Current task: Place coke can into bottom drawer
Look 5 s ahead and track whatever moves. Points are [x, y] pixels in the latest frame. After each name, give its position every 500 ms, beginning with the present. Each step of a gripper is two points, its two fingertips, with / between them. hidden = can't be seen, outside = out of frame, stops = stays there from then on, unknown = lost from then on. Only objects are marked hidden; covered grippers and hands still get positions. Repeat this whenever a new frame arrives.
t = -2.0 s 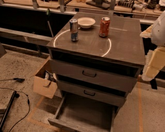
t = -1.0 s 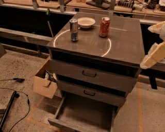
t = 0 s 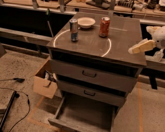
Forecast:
red coke can: [105, 27] [105, 27] [105, 27] [105, 27] [105, 27] [105, 27] [105, 27] [105, 27] [105, 27] [107, 24] [108, 19]
robot gripper: [129, 51]/[147, 28] [127, 47]/[146, 25] [122, 44]/[143, 24] [116, 40]/[139, 22] [110, 36]/[132, 22] [104, 34]/[125, 21] [99, 32]/[120, 21] [97, 30]/[117, 20] [99, 27]/[107, 21] [102, 22]/[109, 18] [104, 17]/[110, 12]

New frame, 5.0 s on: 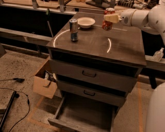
red coke can: [108, 19] [108, 19] [106, 20] [104, 23] [99, 31] [94, 39] [89, 53] [85, 65] [84, 67] [79, 75] [73, 84]
robot gripper: [104, 17]/[110, 12] [105, 17]/[110, 11] [103, 18]/[109, 13] [101, 21]/[107, 15] [95, 29]/[101, 23] [90, 38]/[96, 31] [84, 53]/[90, 44] [80, 66]/[86, 56] [79, 68]/[85, 57] [74, 77]/[80, 66] [68, 87]/[76, 76]

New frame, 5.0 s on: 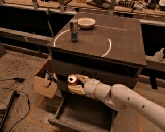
red coke can: [73, 84] [71, 91] [72, 96] [72, 102] [75, 107] [77, 110] [79, 113] [79, 111] [82, 110] [84, 110] [85, 110]
robot gripper: [68, 87]/[76, 76] [67, 93]/[74, 83] [67, 98]/[74, 88] [68, 106]/[75, 95] [70, 111]/[77, 100] [72, 114]/[79, 104] [74, 117]/[81, 107] [75, 115]/[82, 105] [78, 114]/[84, 105] [80, 113]/[87, 104] [81, 113]/[88, 105]

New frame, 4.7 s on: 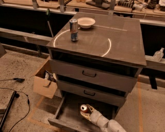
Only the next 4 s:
red coke can: [84, 110] [85, 110] [86, 111] [87, 111] [88, 111] [89, 112] [91, 115] [89, 113] [88, 113]
robot gripper: [81, 112]/[87, 104] [82, 113]/[88, 105] [83, 113]/[89, 106] [84, 113]/[90, 107] [85, 113]/[91, 107] [84, 114]/[93, 107] [82, 118]/[96, 106] [84, 121]/[100, 106] [88, 124]/[104, 108]

